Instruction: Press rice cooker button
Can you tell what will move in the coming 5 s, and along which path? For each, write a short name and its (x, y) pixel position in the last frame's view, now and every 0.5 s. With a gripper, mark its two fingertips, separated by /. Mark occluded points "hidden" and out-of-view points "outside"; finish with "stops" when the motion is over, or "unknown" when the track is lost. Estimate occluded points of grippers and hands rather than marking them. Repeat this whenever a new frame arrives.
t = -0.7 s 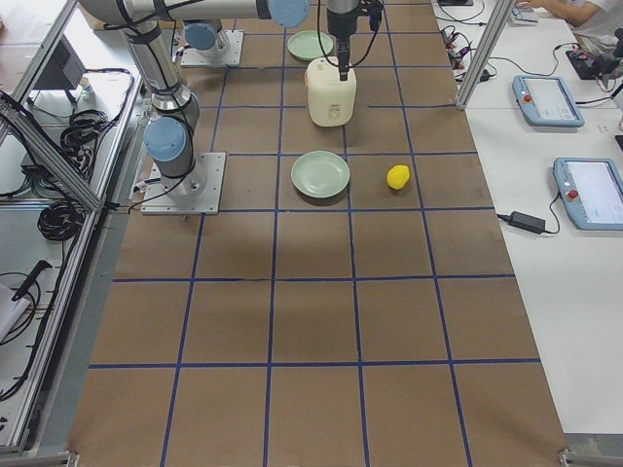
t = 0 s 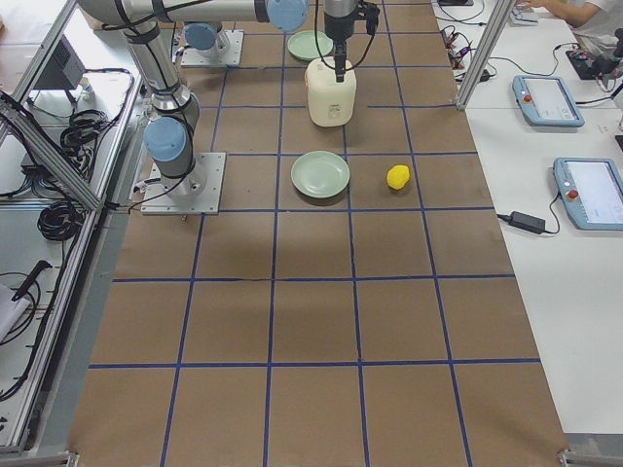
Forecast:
black robot gripper: (339, 82)/(342, 82) (339, 80)/(342, 80) (339, 76)/(343, 76) (338, 71)/(343, 70) (338, 67)/(343, 66) (339, 70)/(344, 69) (339, 73)/(344, 72) (337, 76)/(342, 75) stops

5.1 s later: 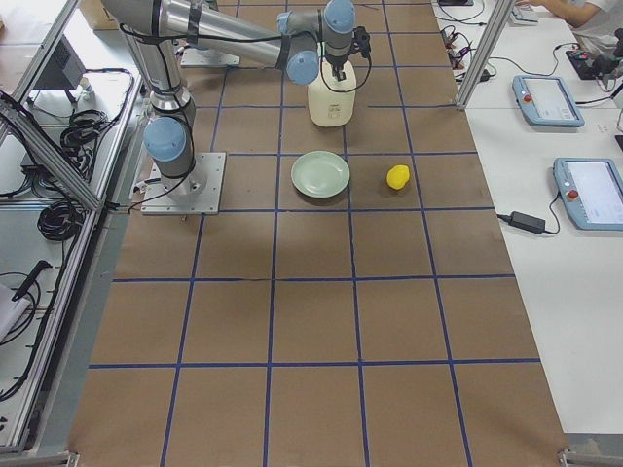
cream rice cooker lid: (331, 75) (331, 75) (331, 75) (331, 75) (331, 75) (331, 73) (332, 66) (331, 54) (329, 40) stops
black robot gripper: (339, 81)/(344, 80) (340, 83)/(344, 82) (339, 85)/(344, 84) (339, 87)/(344, 86) (340, 88)/(345, 87) (340, 86)/(345, 85) (339, 77)/(344, 75) (339, 69)/(343, 67) (339, 63)/(343, 62) (333, 67)/(337, 66) (327, 71)/(331, 71)

